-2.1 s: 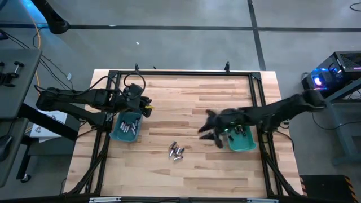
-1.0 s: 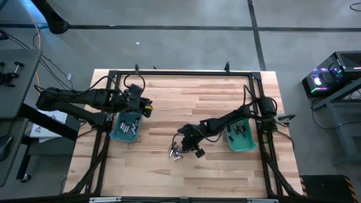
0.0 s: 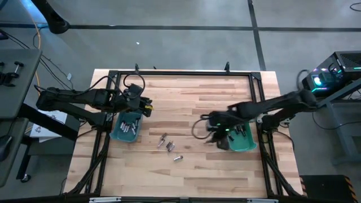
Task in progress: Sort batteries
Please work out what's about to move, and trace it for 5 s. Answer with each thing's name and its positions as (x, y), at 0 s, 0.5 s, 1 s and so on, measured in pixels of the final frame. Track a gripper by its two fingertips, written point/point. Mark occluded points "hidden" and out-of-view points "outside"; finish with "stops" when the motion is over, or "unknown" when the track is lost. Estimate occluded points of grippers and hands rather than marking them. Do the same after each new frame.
black and copper battery: (169, 145) (167, 143) (167, 143) (167, 143) (167, 143) (167, 143) hidden hidden (189, 121) (195, 101) (195, 103)
black and copper battery: (164, 136) (160, 133) (157, 129) (155, 127) hidden hidden hidden hidden hidden (154, 126) (154, 126)
silver battery: (161, 143) (157, 139) (154, 137) (152, 135) (152, 135) (152, 135) hidden hidden (153, 136) stops
robot's left gripper: (149, 99)/(152, 100) (151, 95)/(153, 97) (151, 94)/(153, 96) (151, 94)/(153, 96) (158, 109)/(158, 110) (163, 134)/(166, 137) (162, 140)/(167, 143) (163, 139)/(167, 141) (189, 121)/(190, 122) (196, 102)/(196, 102) (196, 104)/(197, 104)
robot's right gripper: (211, 142)/(211, 141) (244, 138)/(245, 138) (238, 137)/(239, 137) (235, 138)/(239, 138) (230, 117)/(234, 115) (221, 109)/(224, 105) (221, 112)/(224, 108) (222, 112)/(225, 108) (218, 118)/(219, 113) (201, 115)/(201, 108) (195, 110)/(195, 105)

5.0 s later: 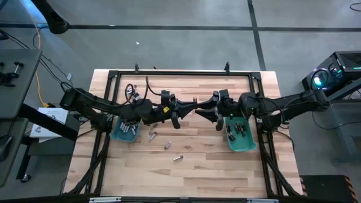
black and copper battery: (195, 103) (205, 102) (215, 102) hidden hidden hidden (234, 137) stops
robot's left gripper: (196, 104)/(197, 104) (196, 105)/(197, 105) (196, 106)/(197, 110) (194, 107)/(197, 111) (194, 106)/(197, 110) (194, 106)/(197, 110) (190, 110)/(193, 114) (164, 126)/(168, 128) (154, 124)/(160, 128) (155, 124)/(157, 126) (171, 120)/(172, 121)
robot's right gripper: (195, 110)/(195, 105) (194, 109)/(194, 107) (208, 105)/(208, 105) (250, 133)/(250, 133) (240, 141)/(240, 141) (237, 138)/(238, 138) (238, 139)/(243, 136) (228, 117)/(232, 114) (224, 113)/(228, 109) (224, 113)/(228, 109) (224, 117)/(227, 111)

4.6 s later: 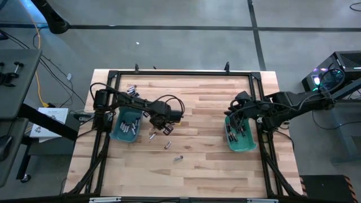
black and copper battery: (155, 127) hidden (204, 101) (204, 102) (205, 107) (208, 123) hidden hidden hidden hidden (200, 125)
robot's left gripper: (156, 125)/(157, 126) (184, 111)/(185, 112) (203, 95)/(203, 95) (203, 97)/(203, 97) (203, 99)/(203, 99) (196, 117)/(196, 125) (205, 127)/(204, 136) (203, 129)/(202, 134) (202, 131)/(202, 133) (198, 129)/(199, 131) (200, 128)/(201, 129)
robot's right gripper: (224, 113)/(228, 109) (222, 120)/(224, 114) (207, 113)/(207, 107) (203, 110)/(202, 106) (203, 108)/(203, 107) (214, 128)/(214, 128) (207, 136)/(207, 136) (206, 136)/(207, 136) (206, 135)/(206, 134) (204, 131)/(205, 125) (213, 124)/(212, 118)

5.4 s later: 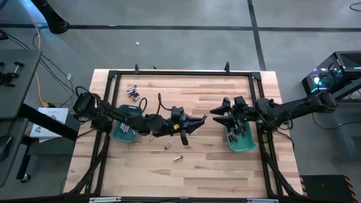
black and copper battery: (204, 118) (205, 112) hidden hidden hidden hidden hidden (240, 137) stops
robot's left gripper: (204, 120)/(204, 122) (205, 115)/(205, 116) (205, 115)/(205, 117) (201, 125)/(203, 130) (201, 127)/(203, 132) (201, 127)/(203, 132) (197, 130)/(199, 134) (169, 140)/(172, 143) (165, 147)/(170, 152) (163, 142)/(167, 148) (167, 145)/(168, 146)
robot's right gripper: (213, 118)/(210, 112) (206, 116)/(204, 109) (203, 113)/(203, 112) (230, 121)/(230, 120) (237, 137)/(237, 137) (238, 137)/(240, 137) (237, 137)/(241, 135) (237, 121)/(241, 118) (226, 107)/(229, 103) (226, 108)/(229, 103) (225, 118)/(225, 112)

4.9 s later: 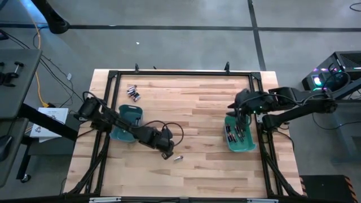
silver battery: hidden hidden hidden hidden (225, 109) (230, 107) (237, 105) stops
robot's left gripper: (165, 145)/(165, 146) (191, 138)/(191, 139) (198, 131)/(198, 132) (197, 131)/(198, 133) (197, 128)/(201, 137) (213, 102)/(217, 114) (226, 104)/(229, 116) (233, 103)/(235, 115) (236, 107)/(237, 119) (240, 110)/(241, 119) (240, 112)/(240, 114)
robot's right gripper: (226, 113)/(228, 108) (209, 134)/(207, 128) (201, 133)/(199, 127) (201, 131)/(201, 130) (215, 117)/(214, 116) (237, 107)/(236, 106) (241, 111)/(240, 110) stops

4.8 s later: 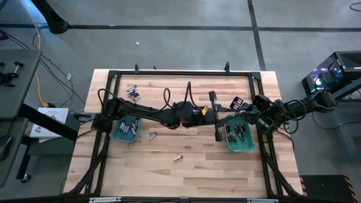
silver battery: (236, 106) hidden hidden hidden hidden hidden (127, 122) hidden hidden hidden (129, 121)
robot's left gripper: (240, 112)/(240, 115) (242, 115)/(242, 117) (205, 113)/(206, 115) (154, 119)/(155, 120) (130, 122)/(131, 123) (129, 121)/(130, 121) (123, 120)/(128, 121) (155, 116)/(157, 118) (170, 137)/(173, 142) (156, 132)/(163, 136) (152, 134)/(158, 137)
robot's right gripper: (241, 112)/(240, 111) (241, 111)/(236, 108) (242, 96)/(234, 90) (233, 99)/(227, 94) (235, 100)/(229, 95) (233, 98)/(228, 94) stops

